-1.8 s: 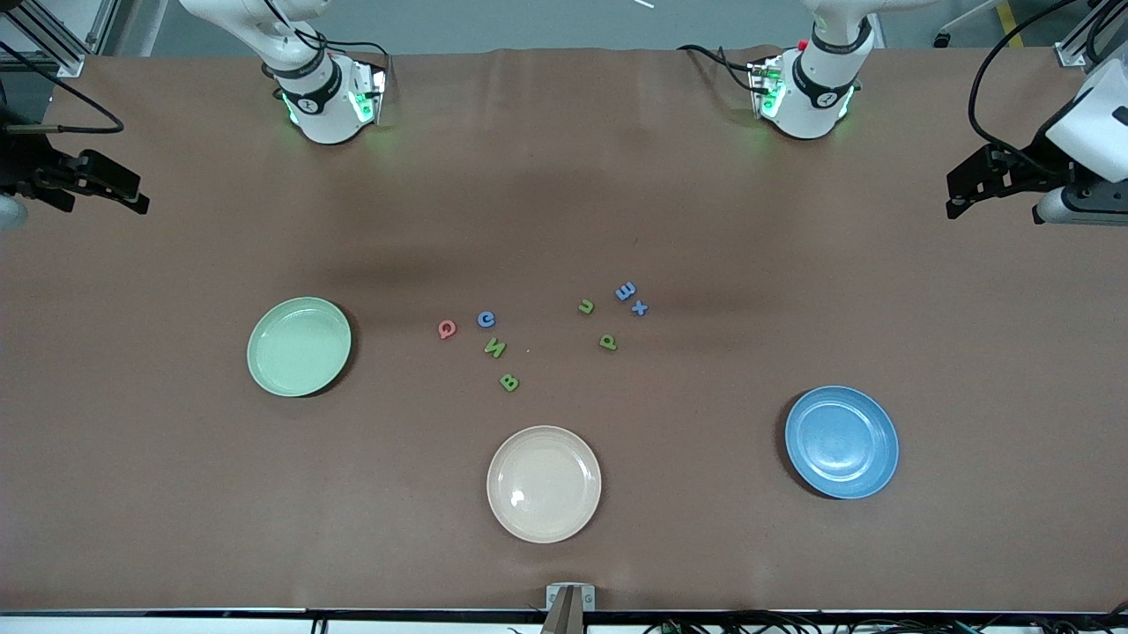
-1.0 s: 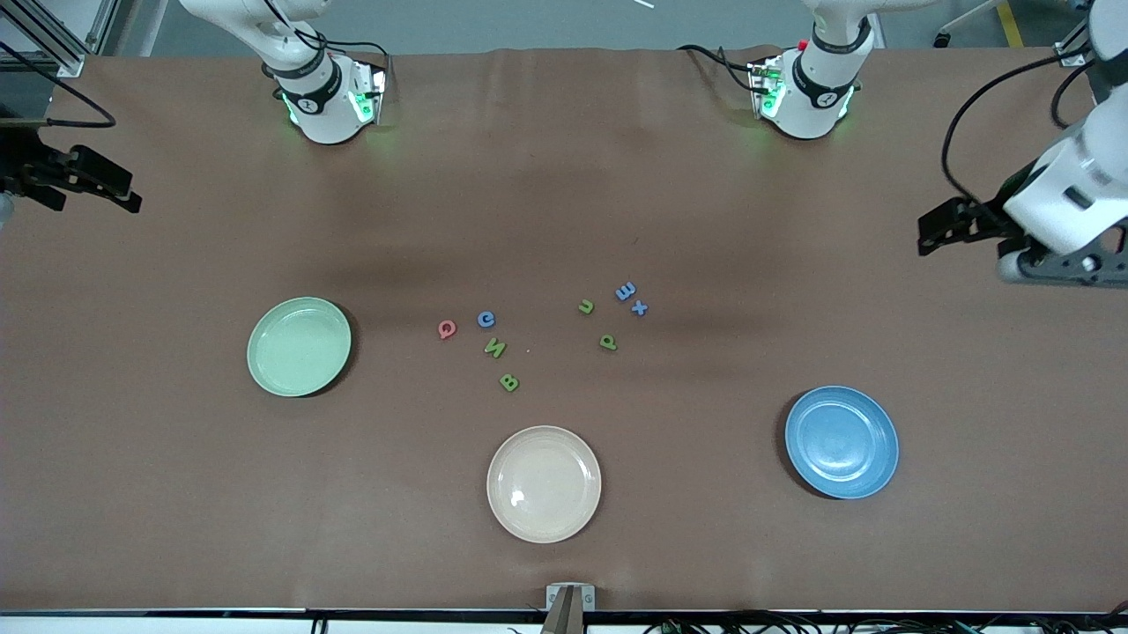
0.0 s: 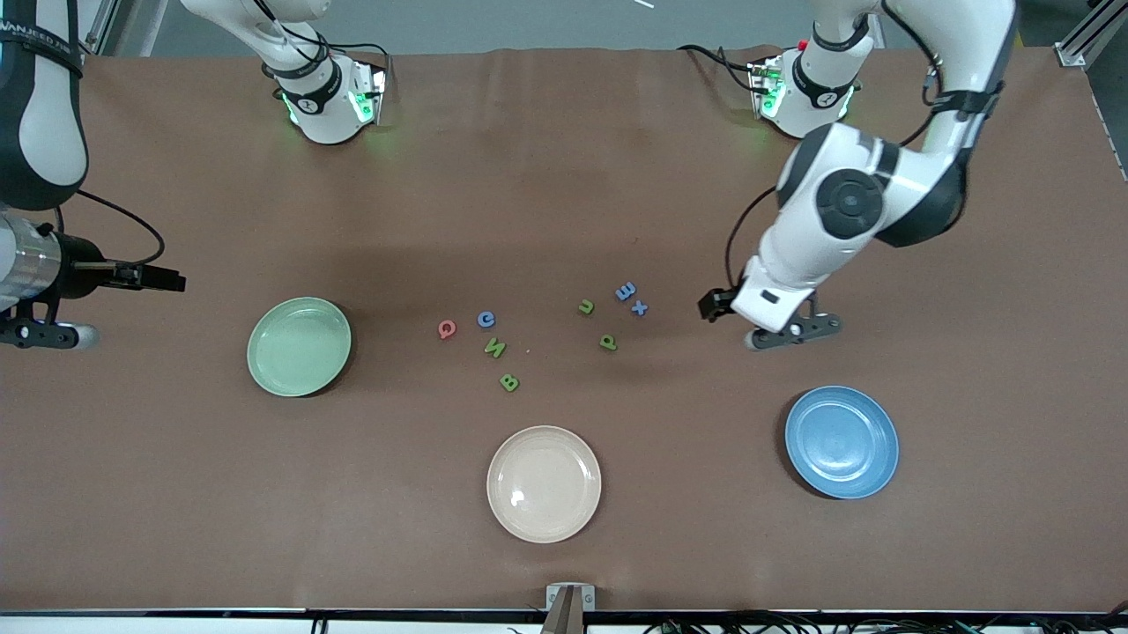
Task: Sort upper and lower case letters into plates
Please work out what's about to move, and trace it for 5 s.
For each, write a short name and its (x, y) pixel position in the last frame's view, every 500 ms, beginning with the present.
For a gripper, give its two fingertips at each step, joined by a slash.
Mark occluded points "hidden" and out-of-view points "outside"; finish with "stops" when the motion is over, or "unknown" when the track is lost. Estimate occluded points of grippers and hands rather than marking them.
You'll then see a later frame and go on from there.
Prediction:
red letter Q: (448, 329) (448, 329) (448, 329) (448, 329) hidden hidden hidden (448, 329) (429, 331) (355, 334) (294, 333)
blue letter x: (640, 308) hidden hidden hidden hidden hidden hidden hidden hidden (821, 424) hidden
robot's left gripper: (710, 318)/(760, 307) (645, 316)/(684, 298) (626, 321)/(654, 297) (627, 319)/(649, 295) (630, 319)/(647, 298) (631, 320)/(639, 310) (648, 360)/(655, 350) (738, 406)/(747, 397) (822, 427)/(832, 420) (818, 441)/(854, 420) (695, 412)/(735, 390)
robot's right gripper: (124, 279)/(182, 284) (232, 311)/(284, 325) (316, 323)/(360, 341) (390, 321)/(429, 337) (412, 325)/(444, 337) (424, 327)/(453, 338) (429, 325)/(455, 336) (438, 322)/(461, 332) (439, 324)/(454, 331) (332, 333)/(349, 337) (287, 328)/(303, 331)

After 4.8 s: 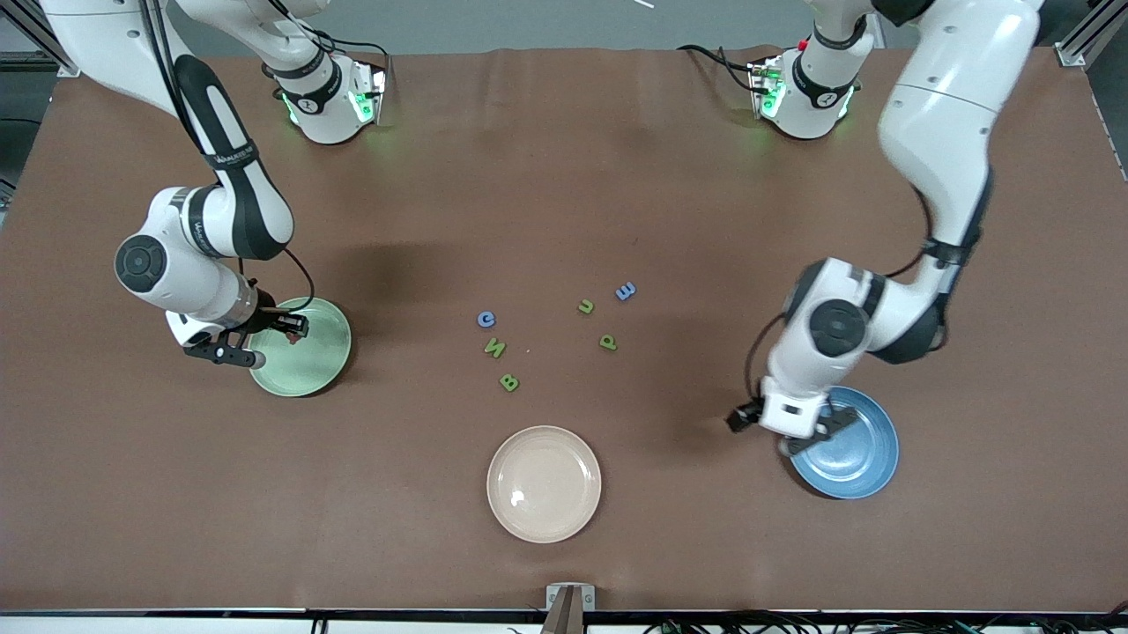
green letter p: (608, 342) hidden hidden hidden hidden hidden hidden hidden hidden (851, 432) (851, 432)
robot's left gripper: (742, 428)/(783, 406) (647, 388)/(681, 362) (608, 359)/(629, 330) (601, 349)/(618, 324) (609, 347)/(616, 337) (682, 385)/(690, 374) (775, 414)/(785, 404) (850, 427)/(862, 419) (839, 439)/(873, 417) (752, 403)/(793, 379) (673, 353)/(709, 327)
robot's right gripper: (288, 329)/(305, 332) (296, 328)/(313, 331) (313, 325)/(350, 335) (408, 322)/(446, 344) (481, 344)/(512, 375) (492, 365)/(522, 395) (496, 368)/(523, 393) (505, 375)/(517, 386) (468, 379)/(482, 389) (367, 373)/(383, 381) (317, 339)/(333, 345)

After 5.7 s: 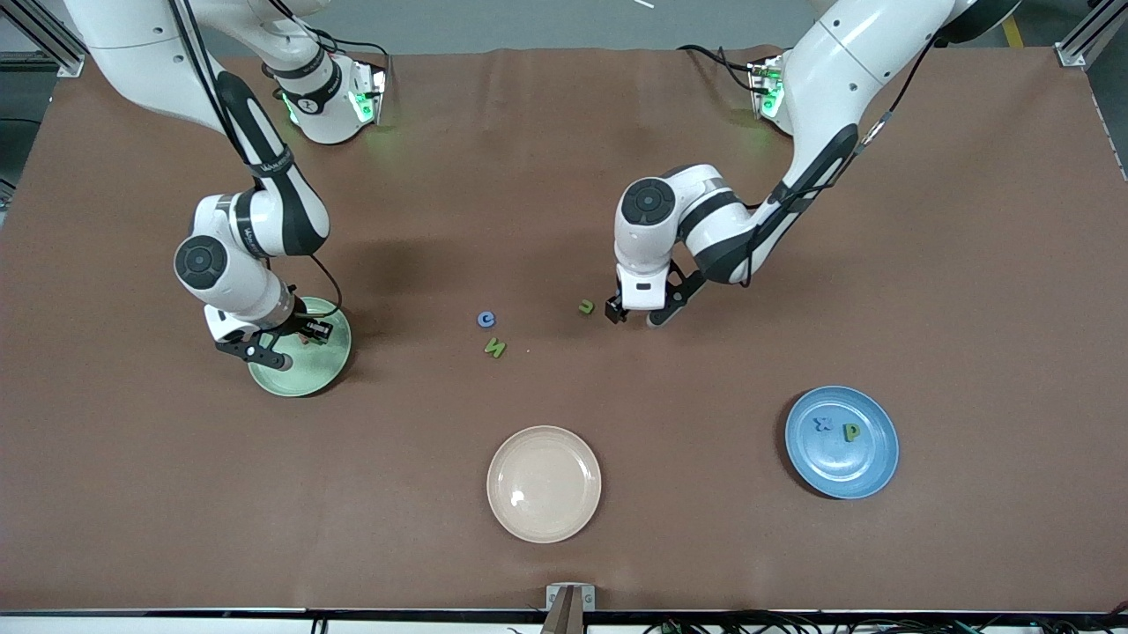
blue letter m: hidden hidden hidden hidden hidden hidden (622, 296) hidden hidden hidden (835, 437)
robot's left gripper: (622, 318)/(651, 290) (606, 311)/(633, 284) (602, 307)/(629, 280) (602, 306)/(628, 279) (602, 306)/(628, 279) (607, 304)/(631, 279) (614, 301)/(627, 288) (647, 333)/(660, 320) (749, 400)/(765, 389) (805, 421)/(823, 411) (817, 433)/(850, 413)
robot's right gripper: (309, 334)/(324, 339) (315, 335)/(333, 341) (307, 334)/(350, 350) (411, 339)/(449, 362) (457, 349)/(495, 371) (477, 341)/(515, 357) (483, 345)/(505, 356) (474, 350)/(488, 357) (352, 363)/(368, 368) (279, 363)/(294, 365) (279, 361)/(294, 364)

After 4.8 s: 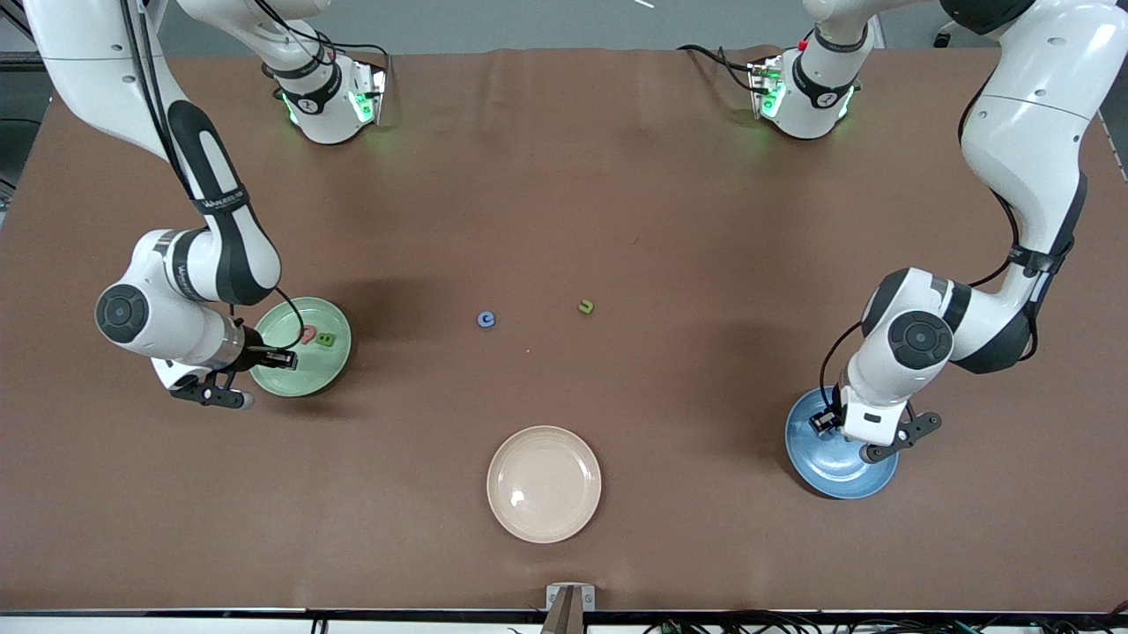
robot's left gripper: (823, 429)/(846, 416) (783, 428)/(821, 401) (671, 382)/(701, 348) (633, 362)/(657, 326) (603, 343)/(623, 306) (582, 326)/(600, 291) (577, 316)/(591, 290) (583, 312)/(588, 302) (636, 358)/(643, 348) (742, 403)/(752, 394) (834, 423)/(845, 416)
robot's right gripper: (278, 362)/(293, 365) (278, 360)/(293, 363) (280, 361)/(295, 364) (275, 359)/(304, 364) (328, 345)/(369, 360) (425, 326)/(463, 346) (460, 318)/(494, 337) (472, 315)/(499, 331) (478, 314)/(501, 327) (474, 315)/(488, 324) (370, 342)/(386, 348)

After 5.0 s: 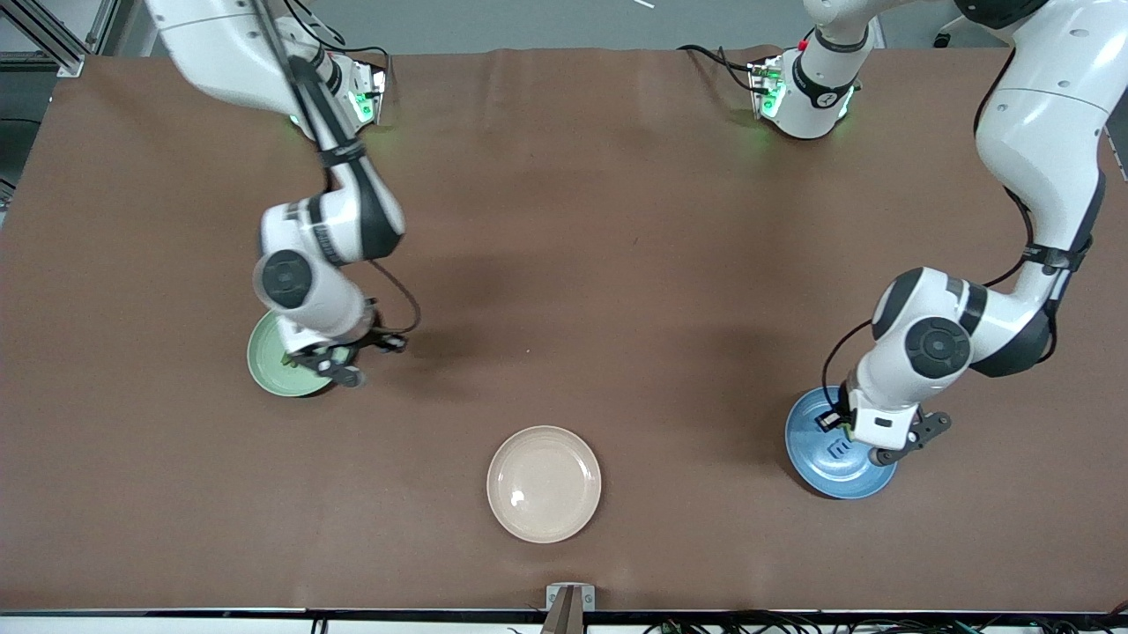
robot's left gripper: (831, 422)/(842, 415) (849, 434)/(871, 422) (868, 453)/(919, 434) (894, 399)/(961, 385) (904, 334)/(980, 328) (975, 242)/(1058, 239) (982, 208)/(1061, 203) (959, 197)/(1038, 195) stops
robot's right gripper: (378, 340)/(394, 346) (269, 366)/(286, 369) (295, 367)/(312, 369) (300, 366)/(318, 368) (278, 365)/(322, 371) (206, 357)/(259, 361) (126, 331)/(185, 336) (107, 331)/(168, 337) (82, 322)/(145, 329) (71, 300)/(135, 307) (82, 276)/(145, 279)

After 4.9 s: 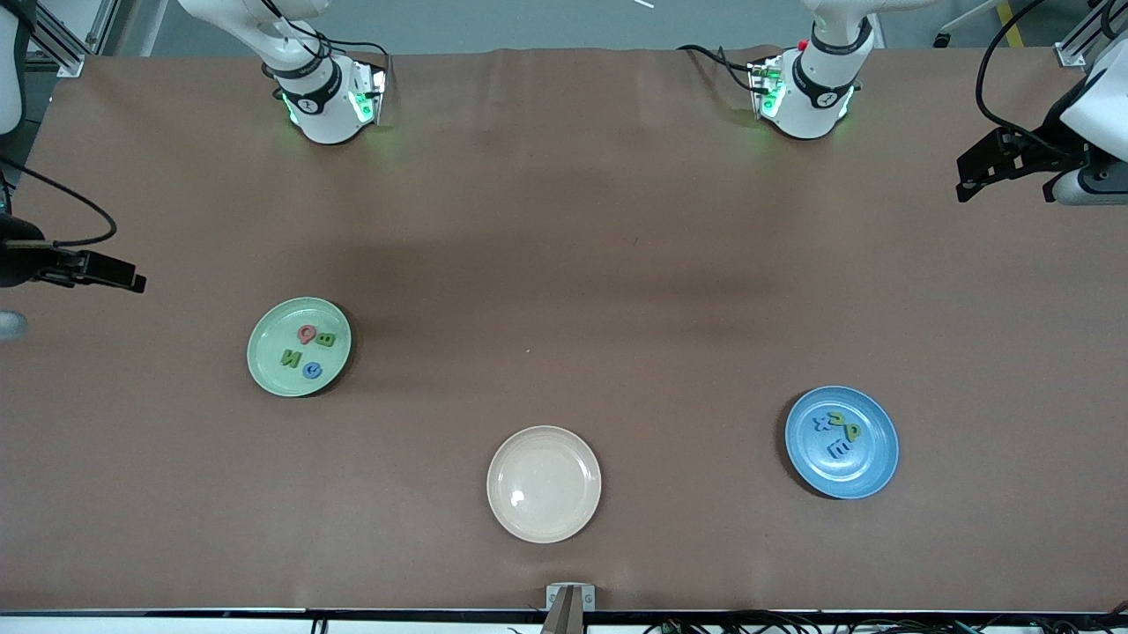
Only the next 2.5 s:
robot's right gripper: (78, 281)/(142, 286) (74, 251)/(138, 254) (57, 226)/(125, 228) (61, 219)/(130, 220) stops

